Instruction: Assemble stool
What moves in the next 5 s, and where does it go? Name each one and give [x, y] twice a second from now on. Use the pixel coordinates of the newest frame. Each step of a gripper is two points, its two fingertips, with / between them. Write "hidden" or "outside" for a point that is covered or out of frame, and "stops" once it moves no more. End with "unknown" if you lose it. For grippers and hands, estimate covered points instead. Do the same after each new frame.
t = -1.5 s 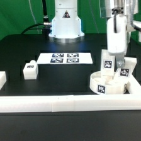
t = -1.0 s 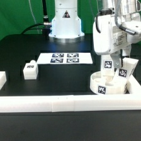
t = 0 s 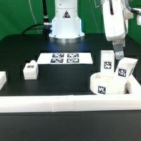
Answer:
gripper: [122, 54]/[120, 58] [99, 55]/[103, 57] [91, 56]/[99, 57] [86, 57]/[105, 57] [69, 60]/[94, 60] [43, 63]/[69, 63] [16, 65]/[41, 67] [20, 69]/[44, 69] [16, 69]/[39, 70] [19, 70]/[42, 70] [20, 69]/[42, 69]

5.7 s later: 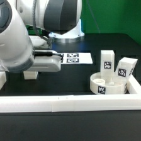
white stool leg: [31, 70] [31, 70] [31, 70] [31, 69] [32, 65] [37, 64] [42, 66] [54, 62] [68, 60] [81, 59] [93, 56]
gripper: [15, 71]/[38, 71] [17, 71]/[38, 71] [18, 72]/[40, 72] [23, 72]/[34, 72] [26, 61]/[38, 63] [25, 64]/[37, 66] [36, 61]/[48, 64] [48, 56]/[60, 59] [61, 54]/[74, 56] [79, 45]/[92, 46] [87, 43]/[101, 44]

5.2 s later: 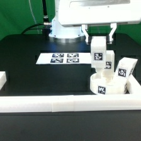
white stool leg: [98, 54] [98, 59] [98, 59] [99, 61] [100, 62] [100, 63] [99, 66] [97, 66] stops
gripper: [92, 44]/[106, 43] [91, 49]/[105, 49] [91, 50]/[105, 50] [91, 49]/[105, 49] [95, 51]/[109, 51] [94, 53]/[108, 53] [93, 56]/[106, 56] [91, 57]/[107, 57] [87, 53]/[113, 53] [86, 52]/[113, 52] [84, 52]/[111, 52]

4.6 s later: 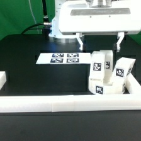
white stool leg: [97, 67] [97, 67] [97, 67] [97, 67] [95, 66] [91, 65] [91, 65] [92, 65] stops
white stool leg: [123, 72] [123, 72] [123, 72] [123, 72] [121, 72] [114, 73] stops
round white stool seat: [107, 84] [107, 84] [107, 84] [107, 84] [106, 84] [102, 84] stops
gripper: [86, 52]/[113, 52] [85, 54]/[111, 54] [84, 53]/[110, 53] [83, 55]/[109, 55] [86, 59]/[102, 60] [94, 60]/[95, 60] [92, 60]/[97, 60] [79, 54]/[102, 55] [79, 54]/[103, 56] [82, 55]/[100, 58] [83, 56]/[100, 60]

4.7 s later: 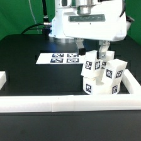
white stool leg: [92, 66] [93, 66] [94, 66] [97, 67] [98, 67] [98, 67] stops
white stool leg: [114, 73] [115, 73] [117, 73] [120, 73] [120, 73] [118, 75] stops
white stool leg: [105, 65] [105, 65] [106, 65] [107, 65] [111, 65] [113, 66] stops
round white stool seat: [102, 84] [102, 84] [103, 84] [106, 84] [108, 84] stops
gripper: [83, 55]/[100, 59] [87, 58]/[95, 60] [87, 58]/[95, 60] [92, 58]/[94, 60] [94, 58]/[91, 60] [95, 57]/[88, 60] [103, 50]/[97, 54] [100, 50]/[103, 53] [94, 51]/[115, 52] [88, 53]/[113, 52] [86, 56]/[110, 53]

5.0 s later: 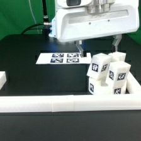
white stool leg: [99, 68] [98, 68] [98, 68] [97, 68] [98, 69] [96, 69] [96, 68] stops
white stool leg: [114, 66] [114, 66] [114, 66] [114, 66] [117, 66] stops
gripper: [86, 56]/[110, 53] [87, 58]/[108, 54] [90, 59]/[101, 57] [89, 59]/[101, 57] [91, 58]/[104, 58] [91, 58]/[103, 60] [92, 58]/[102, 60] [98, 58]/[101, 61] [102, 58]/[99, 61] [103, 58]/[97, 62] [106, 48]/[100, 53]

